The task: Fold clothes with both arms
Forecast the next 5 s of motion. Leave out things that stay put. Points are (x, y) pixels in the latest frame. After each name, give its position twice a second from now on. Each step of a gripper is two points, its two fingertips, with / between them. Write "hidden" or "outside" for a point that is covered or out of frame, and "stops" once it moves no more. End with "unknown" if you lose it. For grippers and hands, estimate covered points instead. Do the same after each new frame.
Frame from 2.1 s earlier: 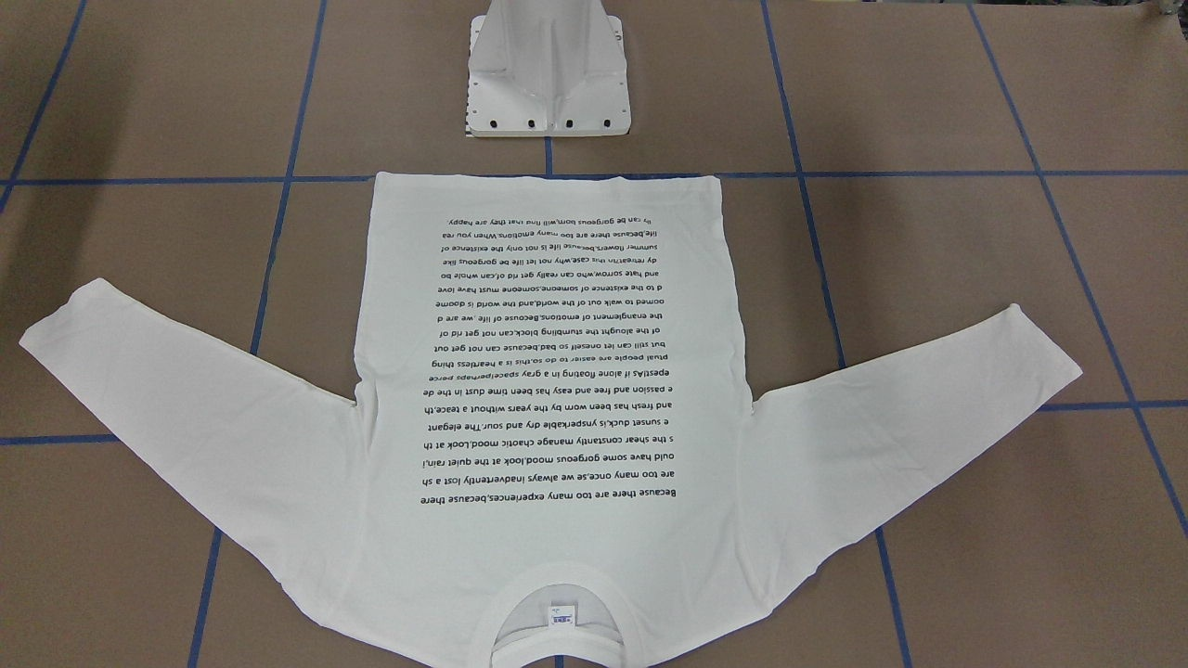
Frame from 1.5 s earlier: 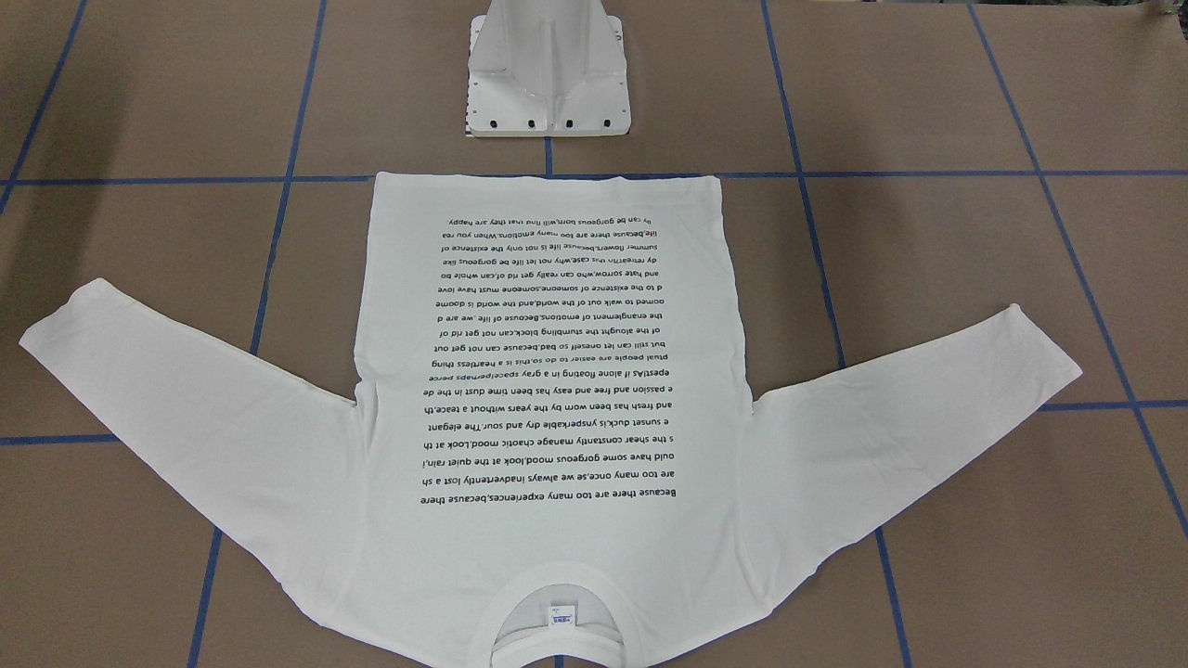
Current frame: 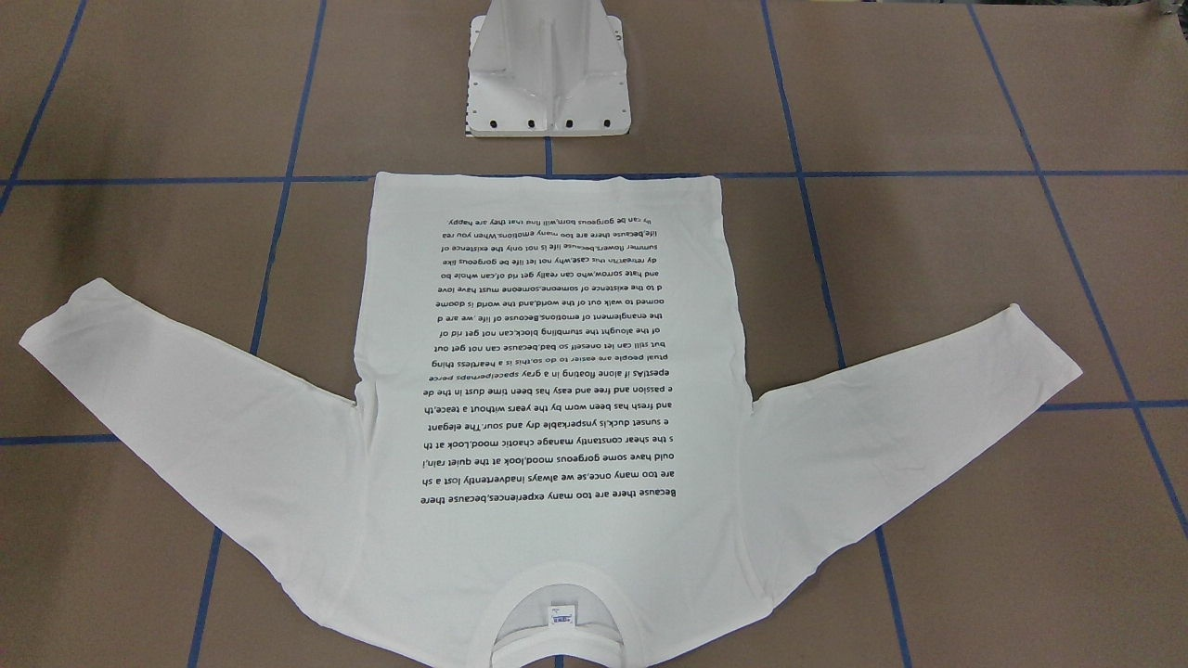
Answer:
white long-sleeved shirt with black text: (549, 432) (549, 432) (549, 432) (549, 432) (549, 432) (550, 432) (553, 432) (560, 433) (568, 434) (576, 434) (585, 434)
robot's right gripper: outside (43, 337)/outside (41, 349)/outside (54, 347)/(11, 347) (56, 344)/(14, 344) (55, 342)/(20, 343) (44, 346)/(43, 346) (29, 356)/(27, 356) (130, 383)/(128, 383) (387, 416)/(385, 416) (633, 453)/(631, 453)

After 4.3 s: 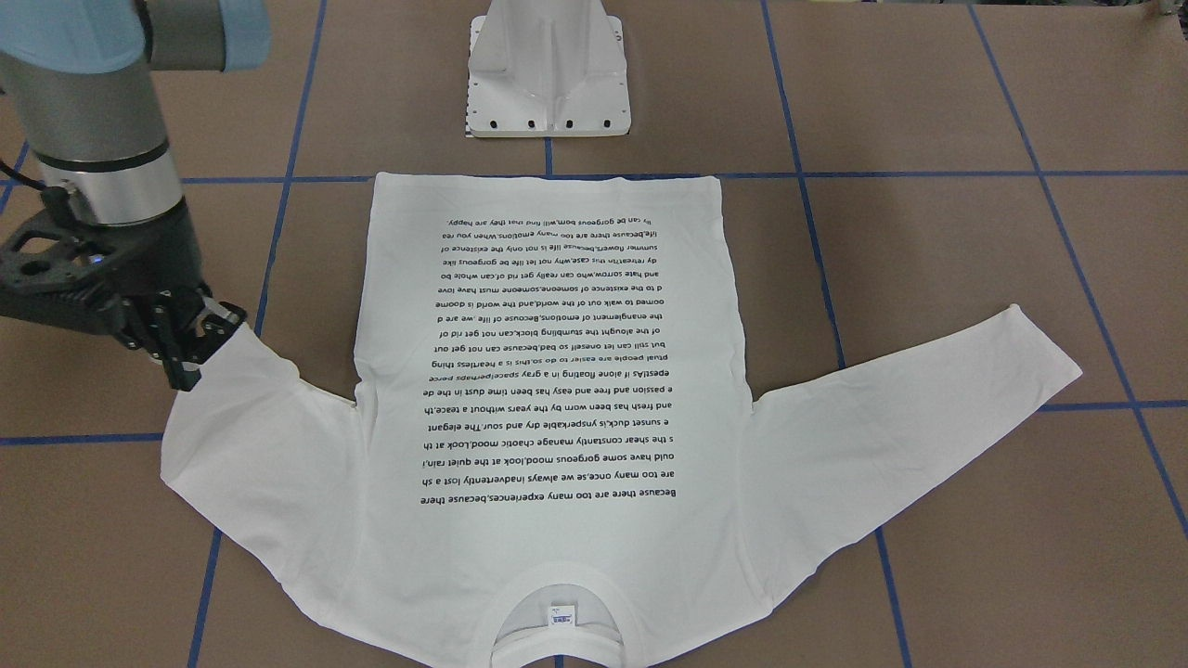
white long-sleeved shirt with black text: (572, 434) (581, 434) (590, 434) stops
robot's left gripper: outside outside outside outside outside outside/(1180, 276) (1150, 308)/(1076, 284) (1083, 319)/(1017, 299) (1064, 326)/(1009, 310) (1045, 325)/(1000, 311) (1030, 323)/(997, 312)
robot's right gripper: (260, 391)/(258, 390) (542, 461)/(540, 460) (681, 416)/(679, 416) (732, 388)/(683, 387) (706, 410)/(623, 401) (513, 406)/(420, 399) (218, 323)/(115, 335) (74, 288)/outside (55, 286)/outside stops

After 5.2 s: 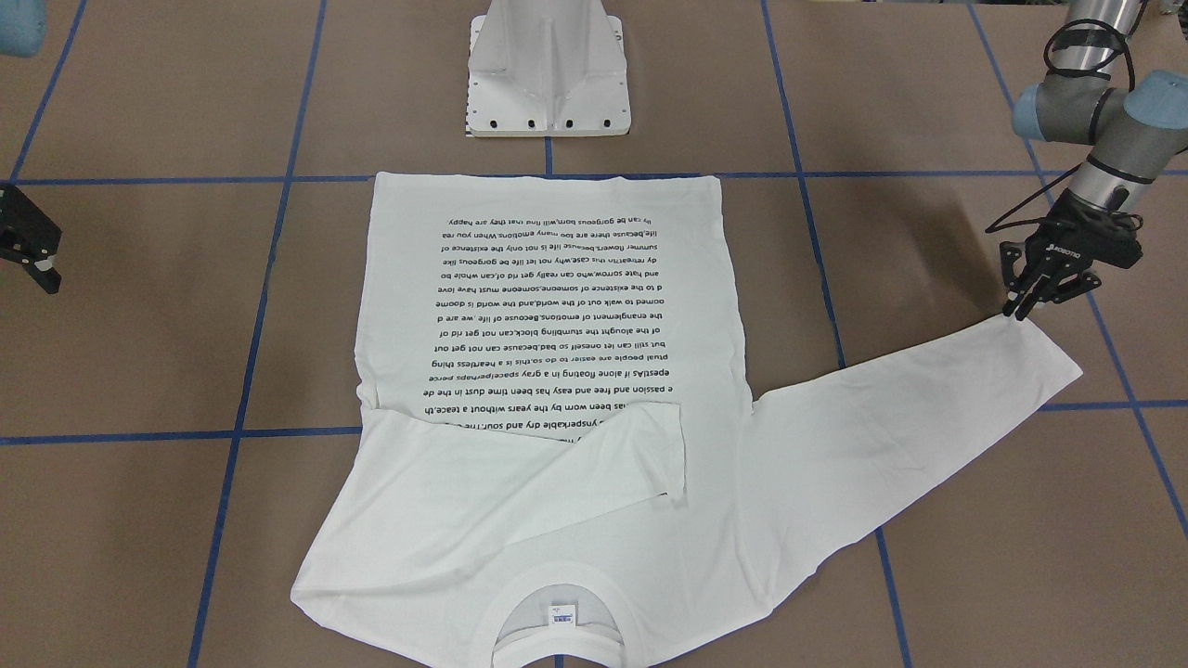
white long-sleeved shirt with black text: (600, 434) (598, 434) (597, 434) (588, 433) (573, 431) (558, 429) (552, 428) stops
robot's left gripper: (1018, 320)/(1005, 315) (1010, 315)/(1009, 315) (989, 321)/(989, 321) (958, 386)/(958, 386) (850, 458)/(850, 458) (622, 441)/(622, 441) (495, 391)/(495, 391) (431, 349)/(429, 348) (496, 356)/(434, 328) (732, 405)/(660, 362) (939, 424)/(863, 371)
robot's right gripper: (54, 289)/outside (54, 289)/outside (54, 289)/outside (54, 291)/outside (54, 294)/outside (53, 297)/outside (52, 300)/outside (51, 302)/outside (110, 319)/(9, 334) (328, 360)/(239, 363) (479, 396)/(400, 393)

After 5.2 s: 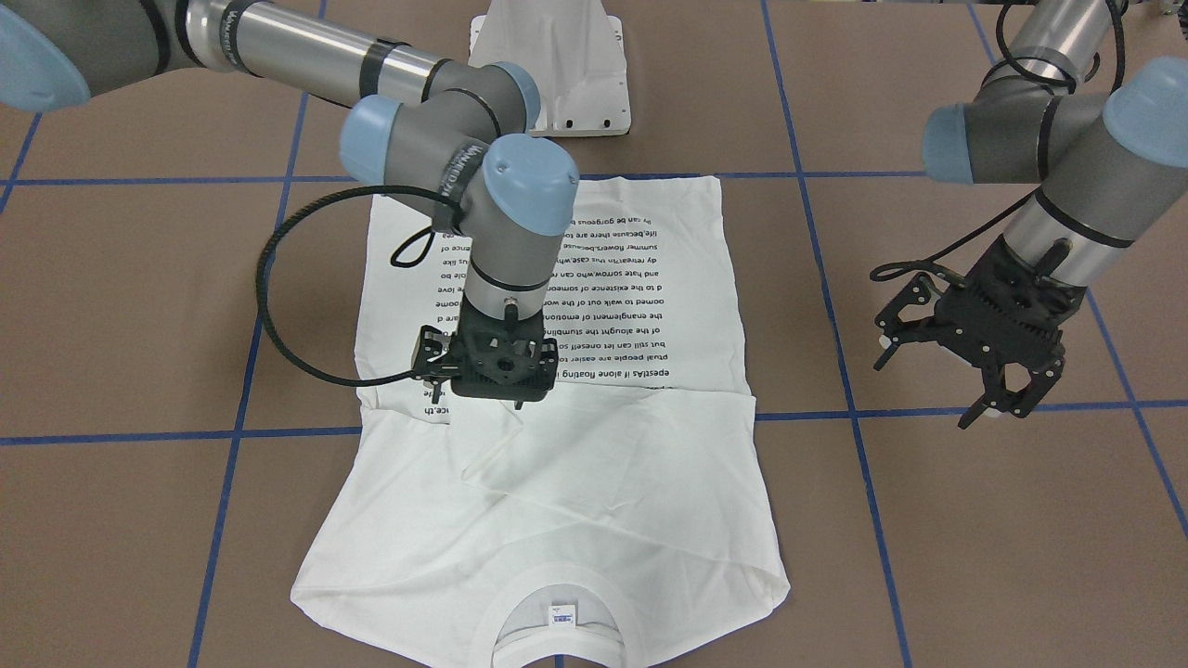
robot's left gripper: (960, 421)/(883, 368) (972, 415)/(896, 363) (973, 414)/(897, 363) (973, 413)/(898, 363) (972, 412)/(897, 362) (971, 412)/(896, 362) (967, 410)/(891, 361) (964, 408)/(889, 359) (962, 406)/(886, 357) (924, 371)/(851, 327) (863, 269)/(798, 236)
robot's right gripper: (519, 405)/(445, 400) (528, 413)/(464, 406) (522, 423)/(466, 416) (527, 437)/(477, 432) (520, 429)/(484, 425) (493, 427)/(493, 427) (434, 438)/(433, 438) (395, 438)/(394, 438) (402, 427)/(360, 426) (414, 365)/(339, 369) (392, 284)/(325, 288)

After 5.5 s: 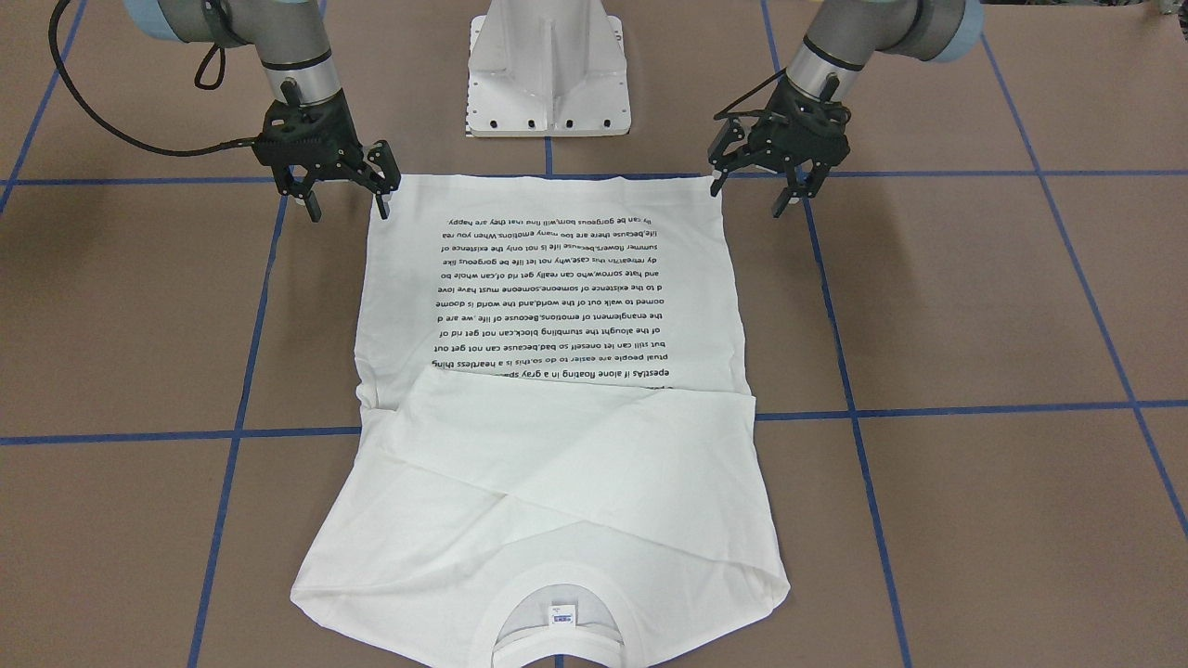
robot's left gripper: (774, 217)/(717, 197) (751, 200)/(698, 190) (734, 196)/(704, 192) (728, 192)/(700, 187) (721, 191)/(701, 188) (712, 190)/(707, 189) (703, 182)/(702, 182) (692, 170)/(692, 170) stops
robot's right gripper: (384, 220)/(321, 222) (385, 214)/(322, 217) (385, 215)/(322, 218) (385, 215)/(323, 217) (385, 216)/(323, 218) (384, 219)/(322, 221) (387, 218)/(325, 219) (401, 205)/(345, 205) (393, 199)/(353, 199) (396, 189)/(363, 189) (386, 186)/(383, 186)

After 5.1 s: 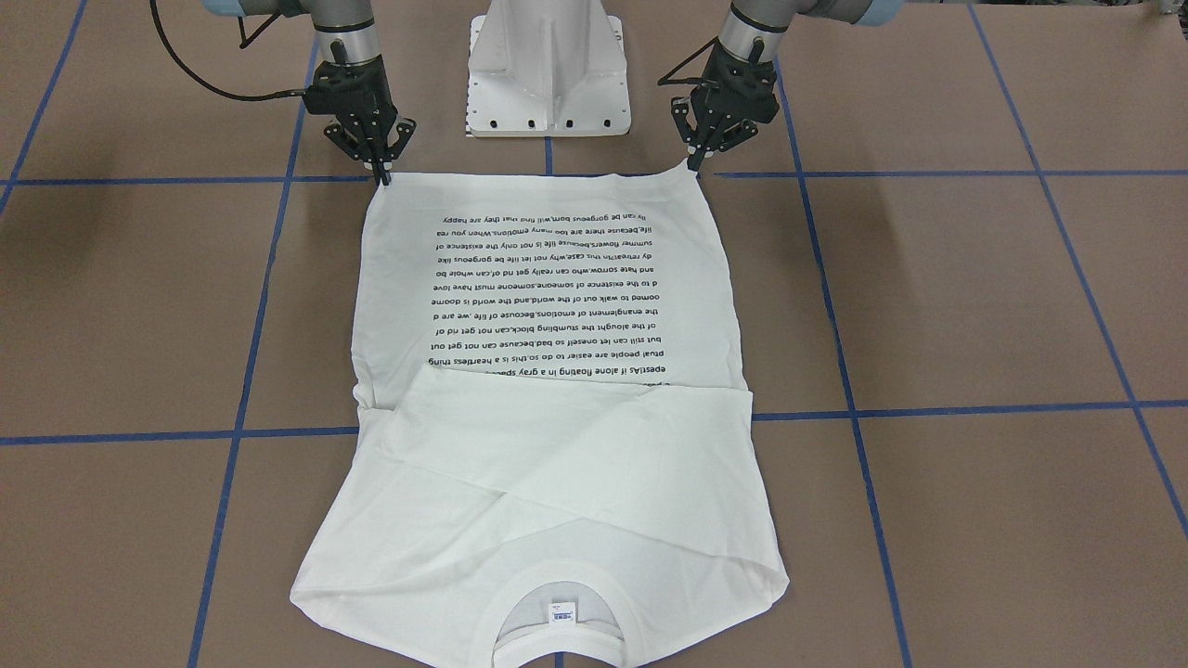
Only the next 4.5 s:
white long-sleeved shirt with black text: (546, 423) (534, 371) (524, 324) (525, 337) (524, 403) (524, 434) (525, 440) (525, 443) (526, 447) (527, 453)
robot's left gripper: (691, 169)/(691, 169) (683, 143)/(683, 143) (701, 55)/(701, 55) (707, 126)/(706, 126) (730, 244)/(730, 244) (722, 353)/(721, 353) (720, 448)/(720, 448) (731, 504)/(731, 504) (748, 521)/(747, 521) (759, 527)/(759, 527)
robot's right gripper: (386, 185)/(384, 185) (374, 147)/(371, 147) (336, 64)/(333, 64) (336, 101)/(333, 101) (295, 215)/(292, 214) (279, 360)/(275, 360) (298, 450)/(295, 449) (303, 479)/(300, 478) (300, 491)/(297, 490) (289, 499)/(286, 498)

